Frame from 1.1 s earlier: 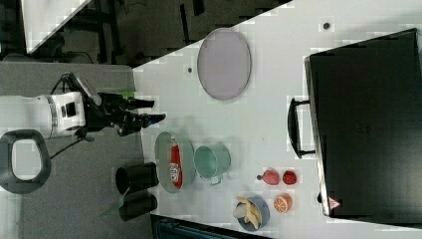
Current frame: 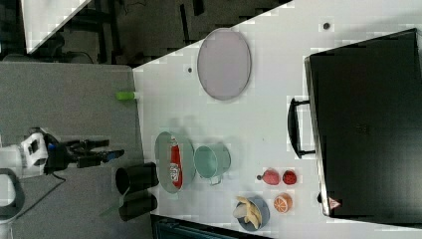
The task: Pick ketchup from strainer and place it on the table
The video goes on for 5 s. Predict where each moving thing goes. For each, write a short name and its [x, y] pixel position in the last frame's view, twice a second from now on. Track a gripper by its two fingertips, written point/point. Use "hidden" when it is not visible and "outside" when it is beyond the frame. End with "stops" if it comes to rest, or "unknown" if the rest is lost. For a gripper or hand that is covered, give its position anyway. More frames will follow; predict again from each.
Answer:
red ketchup bottle: [175, 165] [175, 165] [175, 165] [175, 165] [175, 165] [175, 165] [166, 171] [133, 172] [127, 161] [153, 137] [178, 113]
black robot gripper: [124, 153]/[109, 143] [139, 158]/[128, 152] [153, 164]/[147, 161] [173, 171]/[168, 169] [181, 171]/[176, 169] [180, 169]/[175, 167] [172, 177]/[166, 174] [139, 179]/[133, 176] [133, 170]/[128, 167] [158, 149]/[152, 144] [183, 127]/[176, 121]

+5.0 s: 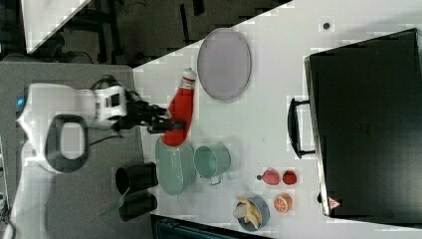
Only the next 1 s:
red ketchup bottle: [180, 111] [223, 120] [242, 125]
black robot gripper: [185, 125]/[178, 119] [228, 134]/[222, 128] [247, 139]/[241, 133]

